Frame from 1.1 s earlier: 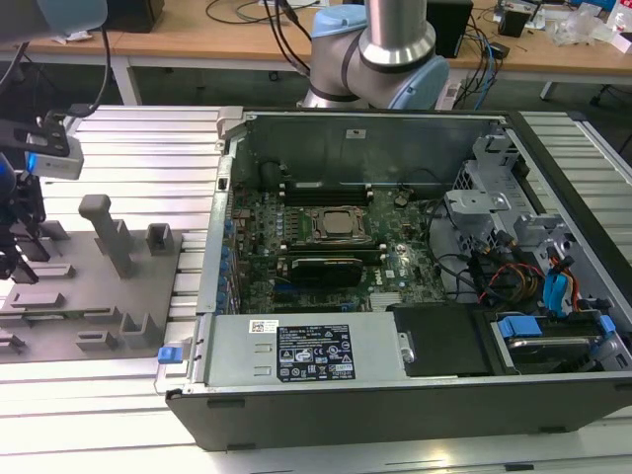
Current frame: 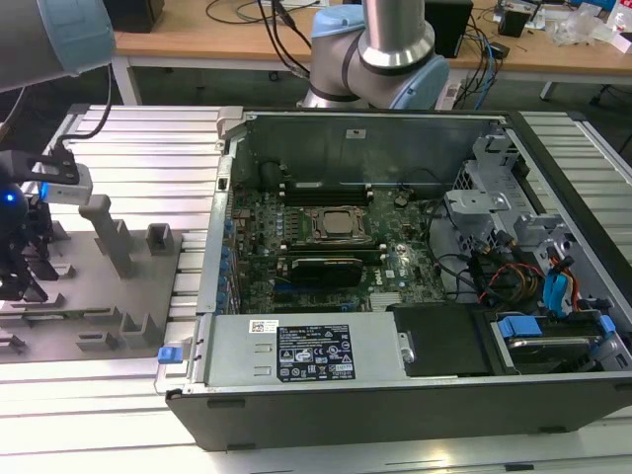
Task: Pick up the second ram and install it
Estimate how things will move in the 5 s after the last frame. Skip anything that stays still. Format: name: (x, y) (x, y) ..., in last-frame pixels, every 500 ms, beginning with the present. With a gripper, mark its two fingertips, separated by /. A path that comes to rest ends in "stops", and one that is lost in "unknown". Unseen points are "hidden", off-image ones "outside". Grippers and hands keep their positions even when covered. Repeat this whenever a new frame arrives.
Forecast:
gripper: (40, 286)/(30, 305) (44, 297)/(35, 316) (48, 304)/(39, 323) (51, 309)/(43, 328) (54, 312)/(46, 331) (55, 312)/(47, 330) (55, 311)/(47, 330) (52, 319)/(51, 321) (52, 318)/(51, 320) (49, 315)/(48, 318) (45, 311)/(44, 313)

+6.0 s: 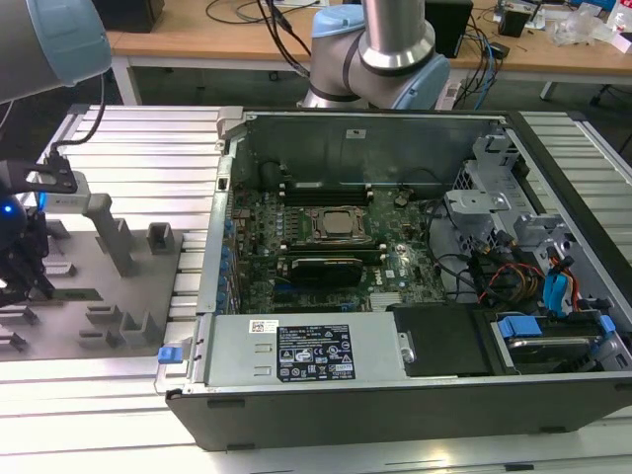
green RAM stick: (48, 295) (45, 290) (41, 285) (36, 279) (33, 276) (30, 272) (27, 269) (24, 265) (20, 261) (17, 257) (14, 254)
gripper: (35, 300)/(34, 303) (30, 294)/(29, 297) (25, 288)/(23, 291) (21, 285)/(20, 288) (18, 281)/(16, 284) (15, 279)/(14, 281) (12, 275)/(10, 278) (8, 271)/(7, 273) (5, 267)/(3, 269) (1, 263)/outside outside

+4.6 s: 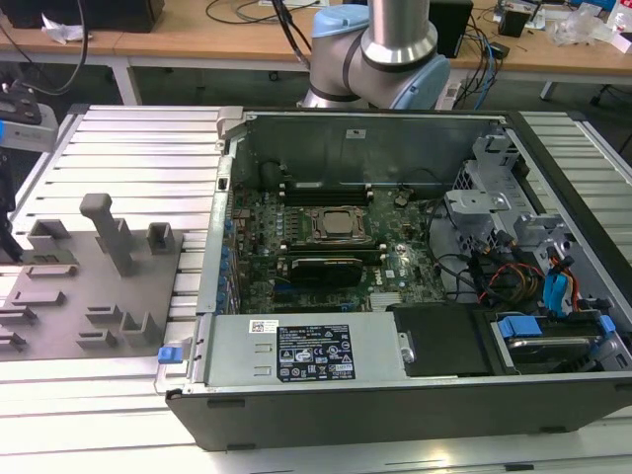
green RAM stick: (17, 257) (14, 254) (12, 251) (9, 247) (6, 244) (3, 242) (2, 239) (0, 236) (0, 232) (0, 227) (0, 223)
gripper: (1, 263)/outside outside outside outside outside outside outside outside outside outside outside

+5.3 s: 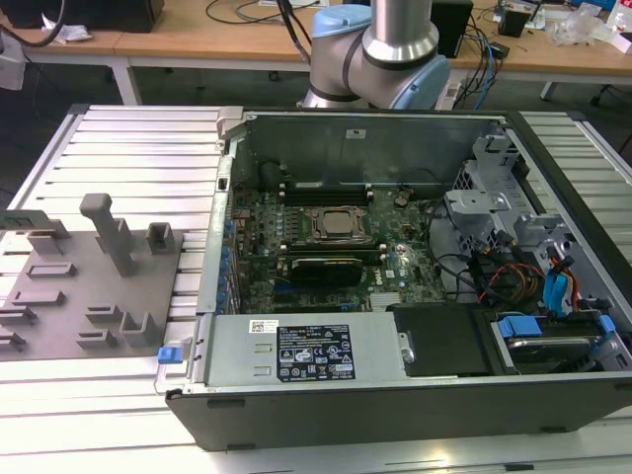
green RAM stick: (0, 220) (0, 205) (0, 190) (0, 178) (0, 170) (0, 163) (0, 155) (26, 154) (51, 153) (69, 153) (85, 152)
gripper: outside outside outside outside outside outside outside (17, 158)/(16, 161) (47, 158)/(46, 160) (67, 158)/(66, 160) (89, 157)/(88, 160)

